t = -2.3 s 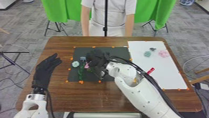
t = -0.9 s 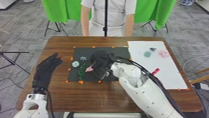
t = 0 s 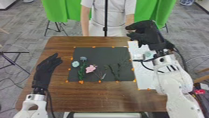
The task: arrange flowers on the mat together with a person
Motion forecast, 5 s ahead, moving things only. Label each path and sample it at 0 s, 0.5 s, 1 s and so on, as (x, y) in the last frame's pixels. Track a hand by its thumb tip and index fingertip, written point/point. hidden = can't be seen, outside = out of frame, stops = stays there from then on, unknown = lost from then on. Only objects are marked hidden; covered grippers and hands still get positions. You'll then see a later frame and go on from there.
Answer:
teal flower: (147, 54) (147, 54) (147, 54) (147, 54) (147, 54) hidden (101, 69) stops
right robot hand: (127, 35)/(126, 28) (142, 49)/(143, 44) (153, 61)/(157, 56) (154, 61)/(157, 56) (155, 60)/(159, 55) (156, 60)/(159, 55) (156, 60)/(159, 55) (155, 60)/(158, 56) (154, 61)/(157, 56) (154, 60)/(158, 56) (157, 56)/(162, 51)
person's hand: outside outside outside outside (144, 49)/(147, 52) (137, 51)/(139, 53) (109, 63)/(109, 66) outside outside outside outside

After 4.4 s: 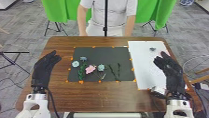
pink flower: (164, 54) (164, 54) (164, 54) (164, 54) (164, 55) (164, 54) (144, 48) (120, 45) (115, 56) (116, 60) (115, 63)
right robot hand: (154, 61)/(157, 57) (157, 57)/(161, 52) (160, 53)/(166, 47) (159, 52)/(166, 46) (160, 56)/(164, 50) (161, 56)/(163, 51) (142, 50)/(142, 45) (119, 47)/(118, 43) (114, 57)/(113, 53) (113, 61)/(113, 56) (112, 63)/(113, 58)

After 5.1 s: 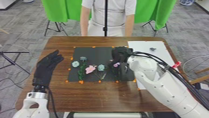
dark blue flower: (153, 49) (153, 49) (153, 49) (153, 49) (153, 49) hidden hidden hidden hidden (123, 70) (123, 70)
left robot hand: (63, 58)/(61, 55) (63, 58)/(61, 55) (64, 59)/(62, 55) (64, 59)/(63, 56) (65, 59)/(63, 56) (65, 60)/(64, 57) (66, 61)/(64, 57) (65, 61)/(64, 58) (65, 61)/(64, 58) (65, 61)/(64, 58) (67, 62)/(65, 58)
right robot hand: (112, 63)/(113, 58) (112, 64)/(113, 58) (120, 63)/(122, 57) (135, 62)/(137, 56) (149, 60)/(152, 55) (151, 60)/(154, 55) (151, 60)/(153, 56) (147, 62)/(150, 58) (144, 64)/(146, 61) (141, 66)/(143, 63) (141, 66)/(143, 63)
person's hand: outside outside outside outside (102, 33)/(101, 36) (123, 39)/(123, 42) (148, 47)/(150, 51) (150, 42)/(153, 46) (146, 34)/(149, 38) (143, 28)/(146, 32) outside

